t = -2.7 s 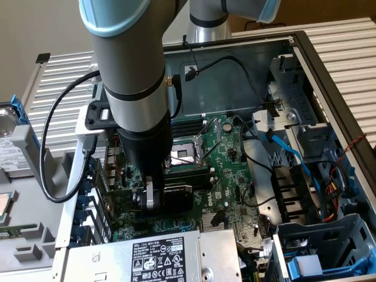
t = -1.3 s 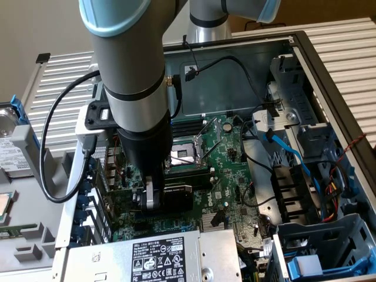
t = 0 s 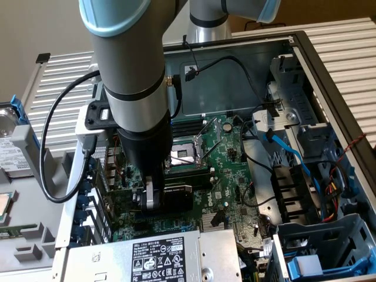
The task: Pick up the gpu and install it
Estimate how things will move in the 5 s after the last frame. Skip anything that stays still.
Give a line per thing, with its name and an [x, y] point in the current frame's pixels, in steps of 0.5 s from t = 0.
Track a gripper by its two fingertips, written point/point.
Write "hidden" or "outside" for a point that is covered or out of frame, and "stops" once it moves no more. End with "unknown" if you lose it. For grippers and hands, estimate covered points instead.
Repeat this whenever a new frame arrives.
black robot gripper: [153, 211]/[153, 200] [153, 213]/[154, 199] [153, 214]/[154, 197] [153, 216]/[154, 196] [153, 218]/[154, 193] [153, 217]/[154, 190] [153, 213]/[153, 186] [152, 210]/[153, 182] [152, 206]/[153, 178] [152, 203]/[152, 174] [151, 201]/[152, 172]

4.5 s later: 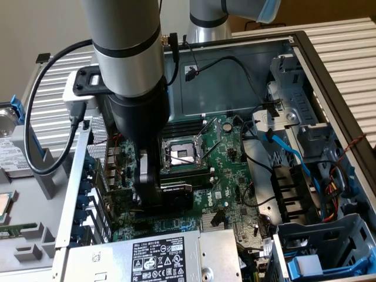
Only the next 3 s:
black robot gripper: [152, 203]/[152, 174] [151, 201]/[152, 172] [151, 200]/[152, 172] [151, 200]/[152, 172] [150, 195]/[151, 174] [149, 190]/[150, 177] [149, 186]/[149, 180]

